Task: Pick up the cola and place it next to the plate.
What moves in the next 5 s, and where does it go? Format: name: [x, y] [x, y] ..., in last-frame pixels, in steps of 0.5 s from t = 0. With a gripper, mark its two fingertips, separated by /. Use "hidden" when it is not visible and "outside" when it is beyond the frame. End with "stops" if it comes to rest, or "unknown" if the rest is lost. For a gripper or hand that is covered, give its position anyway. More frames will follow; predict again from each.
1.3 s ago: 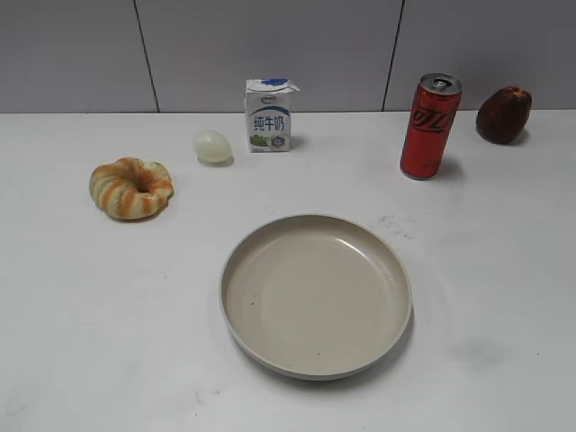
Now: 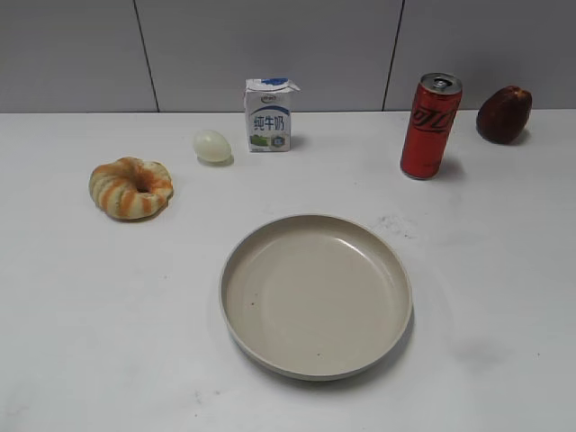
red cola can: [430, 127] [430, 127] [430, 127] [430, 127] [430, 127] [434, 104] [400, 120] [351, 151] [314, 174] stops
black robot gripper: outside outside [443, 69]/[505, 67] [421, 82]/[476, 79] [408, 106]/[460, 104] [413, 84]/[464, 80] [378, 101]/[428, 94] [327, 133]/[377, 123] [303, 139]/[355, 128] [363, 68]/[422, 60] [465, 25]/[528, 27]

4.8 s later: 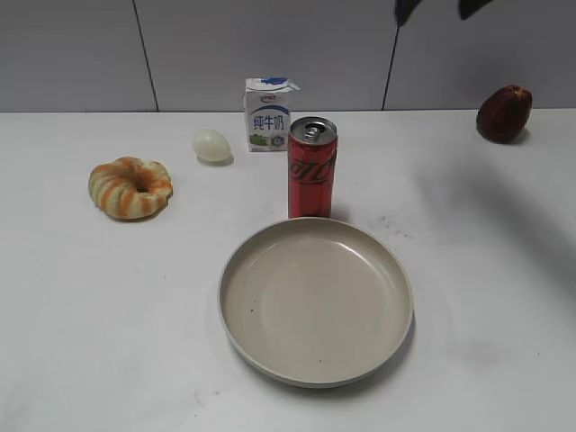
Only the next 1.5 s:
black robot gripper: [400, 25]/[463, 19] [491, 24]/[553, 31] outside outside

